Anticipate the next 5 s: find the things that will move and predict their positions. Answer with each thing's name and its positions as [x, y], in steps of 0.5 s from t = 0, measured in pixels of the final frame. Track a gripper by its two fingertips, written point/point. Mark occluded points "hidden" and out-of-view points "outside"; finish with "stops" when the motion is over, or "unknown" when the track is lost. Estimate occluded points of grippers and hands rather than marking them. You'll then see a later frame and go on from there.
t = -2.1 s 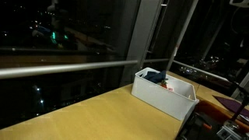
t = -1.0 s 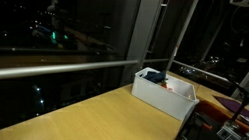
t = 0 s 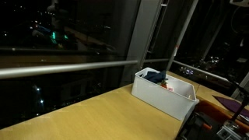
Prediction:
dark blue cloth: [155, 78] [155, 78] [155, 78] [155, 78] [155, 78] [155, 78] [155, 78] [155, 78] [154, 79] [154, 77] [156, 68]
gripper: [228, 60]/[233, 68] [227, 60]/[233, 67] [213, 45]/[213, 52] [192, 44]/[189, 50] [182, 50]/[178, 55] [167, 54]/[163, 59] [159, 65]/[156, 70] [152, 77]/[150, 82] [149, 84]/[147, 88] [150, 78]/[150, 79] [158, 60]/[158, 61]

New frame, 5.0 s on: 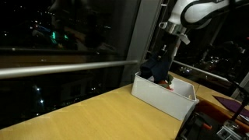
dark blue cloth: [156, 68] [156, 43] [151, 23] [137, 53] [134, 96] [131, 123] stops
gripper: [158, 60]/[158, 61] [160, 30]/[160, 31] outside [139, 30]/[140, 31] [140, 78]/[141, 79] [151, 72]/[154, 77] [166, 59]/[171, 68] [165, 59]/[171, 68] [159, 67]/[166, 75] [157, 73]/[164, 80] [155, 80]/[159, 84]

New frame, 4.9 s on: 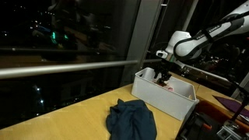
red plush radish with green leaves: [161, 84] [160, 83] [156, 69] [151, 66] [145, 70] [142, 97] [142, 108] stops
gripper: [155, 79]/[160, 84] [156, 81]/[157, 82] [155, 68]/[156, 69] [156, 43]/[156, 44] [148, 54]/[148, 55] [148, 82]/[150, 84] [165, 86]/[173, 94] [184, 71]/[195, 81] [183, 59]/[192, 68] [169, 75]/[178, 83] [166, 85]/[174, 93]

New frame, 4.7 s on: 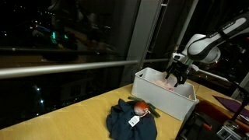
peach cloth: [163, 87] [163, 87] [163, 87] [163, 86] [166, 80] [170, 70] [173, 49] [165, 33] [140, 37] [116, 43] [118, 69]
purple checkered cloth: hidden hidden hidden hidden hidden [168, 79] [166, 69] [154, 66] [122, 81] [92, 97] [95, 109]
off-white towel: hidden hidden hidden hidden hidden [186, 76] [192, 62] [189, 52] [163, 65] [138, 78] [135, 97]
gripper: [166, 79]/[175, 87] [165, 90]/[174, 97] [164, 92]/[171, 97] [166, 93]/[168, 95] [172, 84]/[174, 84] [181, 63]/[182, 64] [186, 40]/[188, 41] [191, 2]/[194, 4] outside/[170, 1] [131, 25]/[134, 28] [133, 45]/[136, 48]

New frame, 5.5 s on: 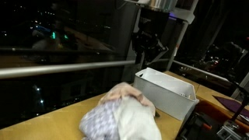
peach cloth: [125, 100] [122, 105] stops
off-white towel: [137, 121] [131, 128] stops
gripper: [138, 63]/[143, 67] [145, 54]/[157, 64] [168, 48]/[181, 57] [177, 60]/[189, 69] [178, 69]/[189, 78] [176, 71]/[187, 78] [175, 74]/[186, 79] [172, 74]/[183, 78] [173, 81]/[185, 85] [176, 89]/[188, 93] [175, 89]/[186, 93]

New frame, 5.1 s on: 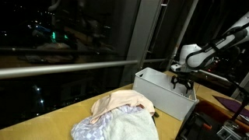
small light grey sock: [181, 99] [181, 99] [181, 100] hidden hidden [182, 83] [179, 61] [167, 65] [144, 97] [129, 118] [128, 117]
white plastic basket: [164, 93] [164, 93] [165, 94] [169, 95] [172, 95] stops
gripper: [175, 89]/[186, 93] [172, 87]/[184, 91] [172, 89]/[183, 93] [182, 100]/[192, 103] [185, 101]/[189, 102] [184, 82]/[184, 82] [182, 58]/[183, 59] [174, 45]/[175, 45] [154, 55]/[158, 56] [142, 68]/[156, 74] [160, 68]/[175, 76]

